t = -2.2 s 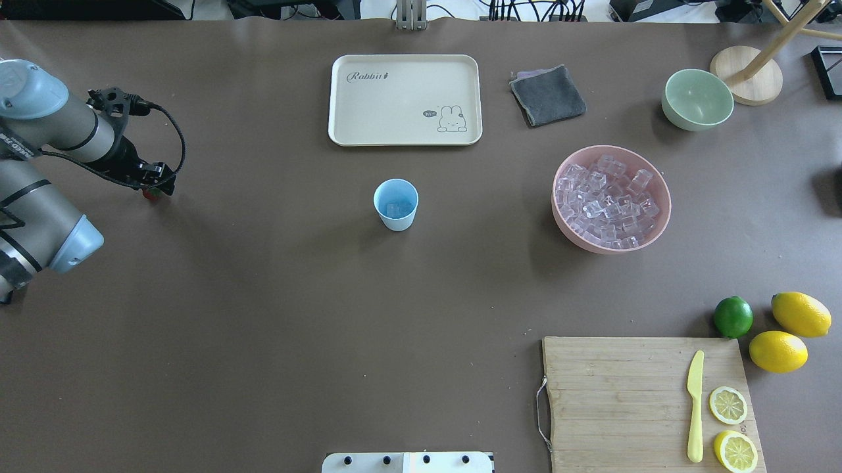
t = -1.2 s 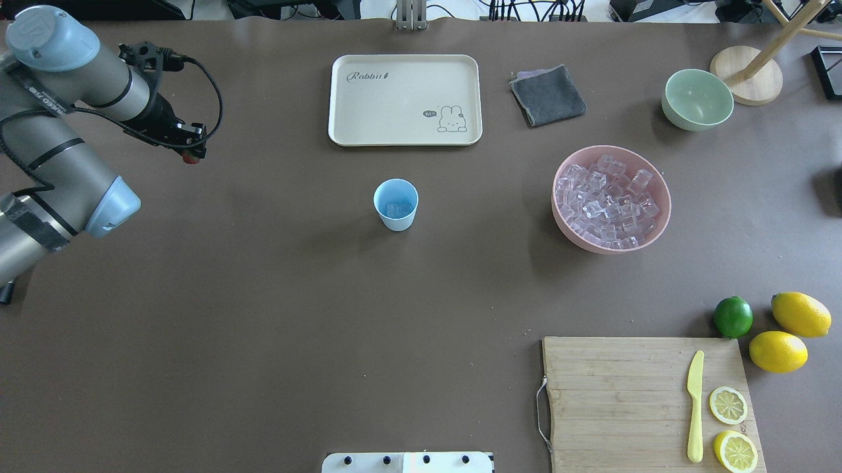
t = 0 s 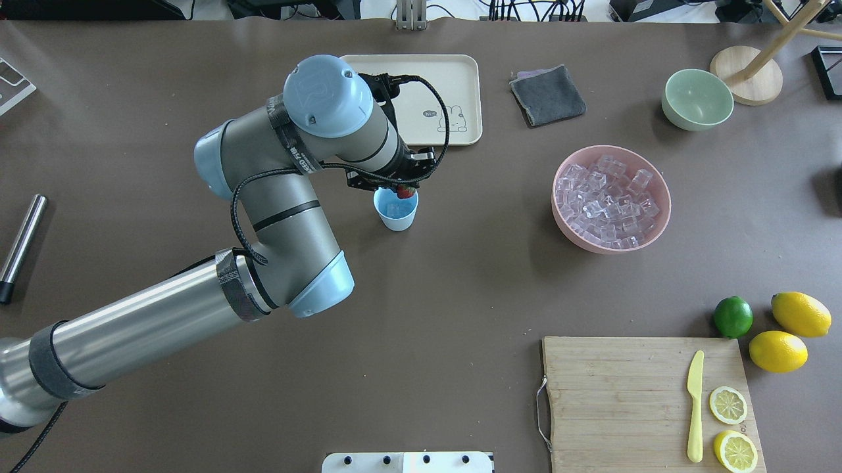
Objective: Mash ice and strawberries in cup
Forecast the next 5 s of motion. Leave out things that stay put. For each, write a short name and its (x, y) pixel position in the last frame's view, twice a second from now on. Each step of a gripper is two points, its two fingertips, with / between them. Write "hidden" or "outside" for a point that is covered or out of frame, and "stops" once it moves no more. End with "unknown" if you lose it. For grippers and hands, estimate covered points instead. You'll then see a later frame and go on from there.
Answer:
red strawberry: (405, 191) (393, 204) (396, 213) stops
steel muddler with black tip: (21, 248) (21, 248) (21, 248) (21, 248) (21, 248) (21, 248) (21, 248) (21, 248) (19, 247) (50, 194) (92, 116)
robot's left gripper: (397, 187)/(415, 184) (385, 199)/(402, 196) (371, 196)/(411, 188) (250, 168)/(298, 160) (82, 153)/(132, 154) (26, 184)/(72, 188) (10, 203)/(53, 207) (14, 216)/(46, 220) (27, 220)/(41, 222) (60, 183)/(72, 185) (89, 73)/(103, 75)

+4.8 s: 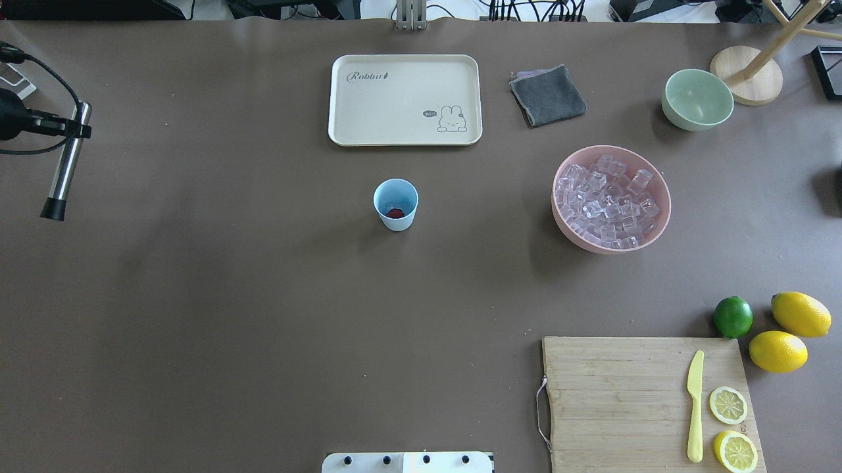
steel muddler with black tip: (68, 162) (132, 85) (262, 82) (378, 100) (383, 99) (397, 128) (401, 140) (397, 145) (393, 142) (392, 113) (397, 143)
robot's left gripper: (77, 127)/(90, 130) (122, 38)/(137, 38) (259, 46)/(274, 46) (365, 57)/(385, 58) (370, 51)/(389, 52) (390, 93)/(407, 94) (393, 106)/(410, 107) (387, 111)/(404, 112) (388, 105)/(404, 108) (388, 72)/(406, 76) (390, 113)/(406, 116)

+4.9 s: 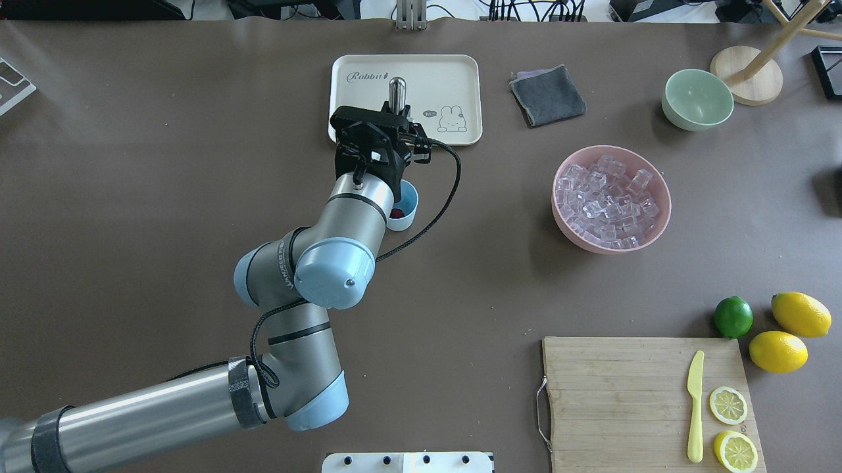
steel muddler with black tip: (396, 142) (400, 146) (366, 88) (294, 73) (213, 147) (123, 211) (37, 236) (12, 237) (7, 232) stops
robot's left gripper: (390, 106)/(407, 109) (394, 114)/(410, 117) (379, 50)/(396, 53) (293, 23)/(308, 26) (220, 120)/(233, 121) (137, 186)/(150, 188) (48, 198)/(61, 203) outside/(11, 238) outside/(17, 244) (13, 206)/(56, 214) outside/(38, 156)

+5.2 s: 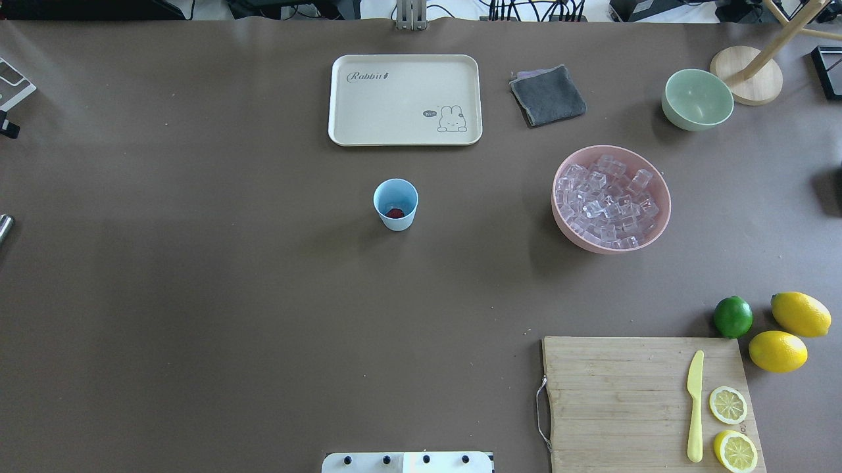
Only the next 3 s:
robot's left gripper: outside/(18, 137) outside outside outside outside outside outside

